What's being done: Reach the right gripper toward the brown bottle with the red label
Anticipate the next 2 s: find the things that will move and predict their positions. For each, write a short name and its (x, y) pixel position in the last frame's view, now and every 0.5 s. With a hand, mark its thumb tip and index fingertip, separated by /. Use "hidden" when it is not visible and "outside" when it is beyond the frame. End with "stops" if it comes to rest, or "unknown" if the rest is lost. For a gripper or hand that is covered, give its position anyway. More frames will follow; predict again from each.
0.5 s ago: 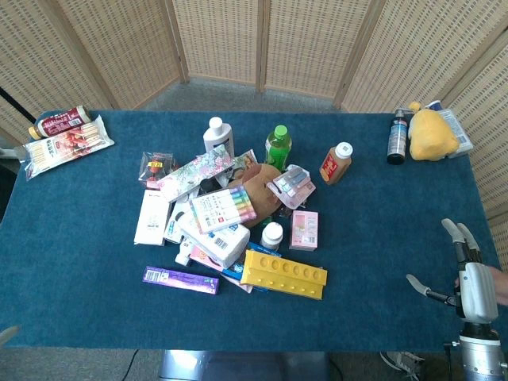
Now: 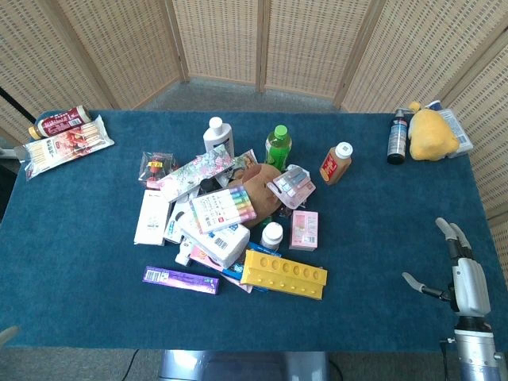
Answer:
right robot hand: (404, 274)/(437, 220) (372, 237)/(396, 186) (351, 200)/(373, 153) (334, 181)/(354, 136) (329, 175)/(343, 147)
left robot hand: (17, 328)/(0, 279) (11, 320)/(0, 271) (8, 312)/(0, 263) (5, 305)/(0, 257) (3, 303)/(0, 255)

